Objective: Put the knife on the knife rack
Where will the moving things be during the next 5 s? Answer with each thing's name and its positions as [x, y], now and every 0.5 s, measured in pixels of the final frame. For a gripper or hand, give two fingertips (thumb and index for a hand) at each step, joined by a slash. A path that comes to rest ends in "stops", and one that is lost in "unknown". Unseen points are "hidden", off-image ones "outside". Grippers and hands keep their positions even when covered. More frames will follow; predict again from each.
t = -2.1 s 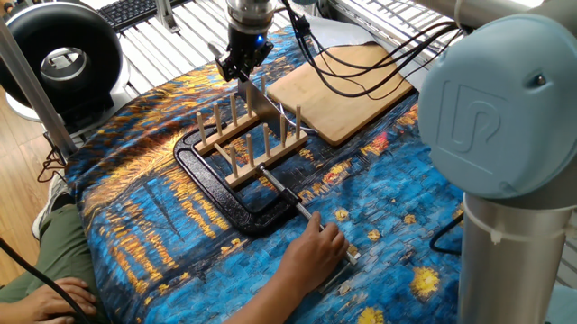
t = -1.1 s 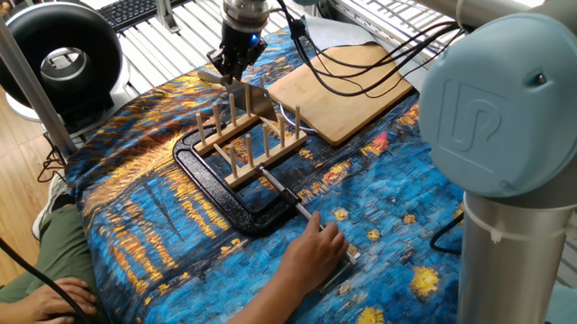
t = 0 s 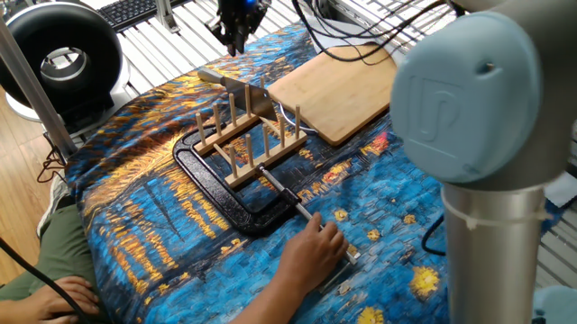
steel cleaver knife: [243, 95] [243, 95] [243, 95] [243, 95] [243, 95] [243, 95] [246, 85] [251, 79] [256, 78] [258, 81] [259, 85]
gripper: [230, 55]/[239, 52] [219, 61]/[232, 55] [214, 72]/[229, 66] [220, 82]/[231, 77] [222, 88]/[234, 83] [229, 87]/[229, 87] [233, 81]/[233, 81] [235, 69]/[236, 69] [241, 66]/[241, 66] stops

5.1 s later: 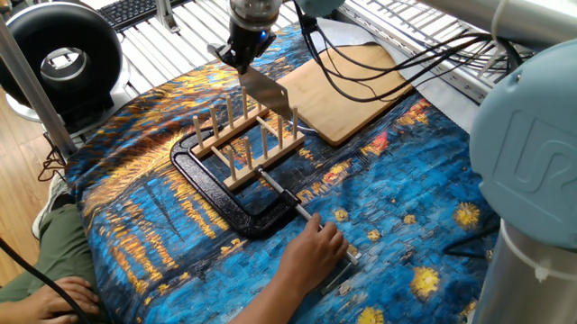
steel cleaver knife: [259, 86] [258, 89] [259, 94] [259, 98] stops
hand on the right: [302, 232]/[316, 213] [302, 232]/[316, 213] [302, 232]/[316, 213] [302, 232]/[316, 213] [302, 232]/[316, 213] [302, 232]/[317, 213] [302, 233]/[317, 214] [302, 233]/[317, 214] [300, 233]/[317, 215] [300, 233]/[317, 215] [222, 252]/[243, 234]
gripper: [241, 72]/[242, 72] [243, 78]/[243, 78] [244, 83]/[245, 83] [245, 87]/[246, 86] [241, 91]/[250, 88] [240, 93]/[252, 88] [240, 86]/[252, 82] [241, 63]/[250, 60] [249, 26]/[256, 22] [255, 14]/[258, 13] [260, 14]/[261, 14]

